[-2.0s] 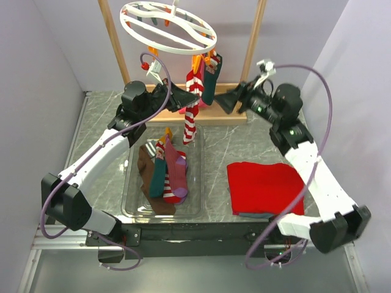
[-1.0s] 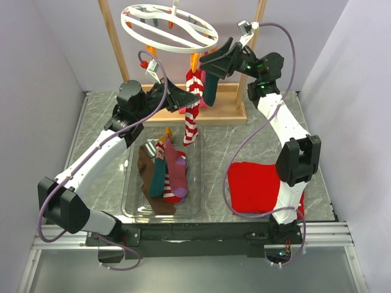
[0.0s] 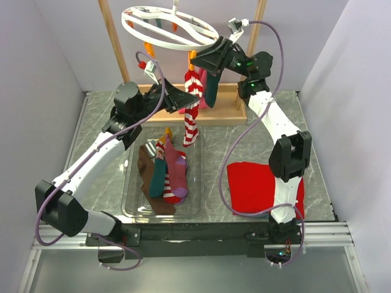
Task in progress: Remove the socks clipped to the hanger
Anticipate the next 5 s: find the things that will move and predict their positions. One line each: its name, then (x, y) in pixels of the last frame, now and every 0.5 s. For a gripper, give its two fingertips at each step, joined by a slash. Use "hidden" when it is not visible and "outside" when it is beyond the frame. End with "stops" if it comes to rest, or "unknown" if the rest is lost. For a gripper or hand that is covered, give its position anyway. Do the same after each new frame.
red and white striped sock: (192, 108) (192, 115) (171, 147) (167, 164) stops
dark green reindeer sock: (213, 82) (211, 79) (207, 74) (208, 74) (209, 73) (209, 73) (209, 73) (208, 73) (207, 74) (207, 79) (207, 88)
light orange clip: (192, 60) (188, 52) (191, 60) (197, 60) (196, 61) (195, 60) (195, 61) (197, 60) (196, 60) (194, 59) (191, 57)
robot's left gripper: (198, 98)/(198, 98) (199, 104)/(199, 104) (180, 135)/(180, 135) (172, 161)/(172, 161) (169, 151)/(176, 148) (149, 146)/(165, 140) (147, 157)/(159, 153) (147, 157)/(159, 155) (148, 154)/(161, 153) (149, 155)/(162, 154) (163, 154)/(171, 153)
robot's right gripper: (190, 60)/(189, 57) (187, 56)/(187, 55) (191, 71)/(192, 71) (188, 110)/(199, 107) (200, 124)/(214, 118) (204, 141)/(219, 136) (207, 126)/(224, 125) (202, 84)/(218, 83) (202, 70)/(216, 69) (210, 76)/(210, 76) (206, 83)/(206, 83)

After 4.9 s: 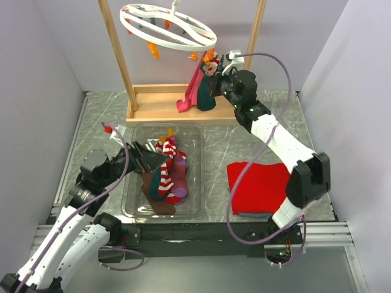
dark green reindeer sock: (208, 86) (205, 98) (203, 107) (203, 109) (203, 109) (203, 109) (203, 110) (203, 129) (211, 152) (206, 169) (190, 171)
white round clip hanger: (168, 27) (170, 28) (172, 28) (172, 28) (172, 28) (173, 28) (174, 28) stops
pink cloth: (195, 91) (200, 93) (204, 95) stops
light orange clip: (193, 57) (181, 58) (171, 58) (167, 58) (166, 58) (167, 58) (168, 58) stops
dark orange clip: (211, 53) (203, 57) (196, 61) (195, 62) (194, 62) (194, 62) (195, 64) (195, 65) (194, 60) stops
robot's left gripper: (160, 156)/(169, 156) (176, 134)/(183, 136) (179, 96)/(190, 95) (188, 79)/(195, 75) (192, 65)/(196, 64) (192, 60)/(195, 58) (195, 56)/(196, 55) (195, 56)/(196, 55) (195, 70)/(199, 65) (177, 103)/(184, 104) (165, 167)/(169, 170)
robot's right gripper: (206, 78)/(206, 78) (202, 99)/(202, 99) (198, 105)/(198, 105) (197, 107)/(197, 106) (196, 108)/(196, 108) (196, 108)/(196, 108) (196, 108)/(196, 108) (193, 117)/(193, 117) (202, 137)/(202, 137) (200, 155)/(200, 154) (181, 157)/(181, 157)

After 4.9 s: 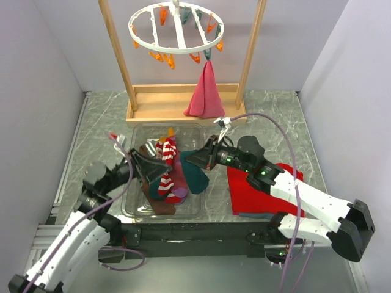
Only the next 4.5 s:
dark green reindeer sock: (194, 171) (179, 171) (175, 171) (175, 173) (173, 173) (174, 169) (179, 166) (185, 165) stops
robot's left gripper: (165, 161)/(171, 165) (168, 175)/(171, 175) (178, 183)/(178, 183) (176, 187)/(176, 187) (175, 191)/(175, 191) (173, 192)/(174, 192) (168, 193)/(174, 189) (162, 187)/(170, 183) (156, 179)/(165, 176) (158, 179)/(162, 179)
robot's right gripper: (185, 157)/(185, 157) (171, 155)/(171, 155) (168, 154)/(168, 154) (166, 153)/(170, 154) (168, 144)/(173, 146) (172, 145)/(173, 145) (171, 140)/(186, 140) (172, 136)/(191, 131) (180, 163)/(197, 156) (211, 178)/(219, 177)

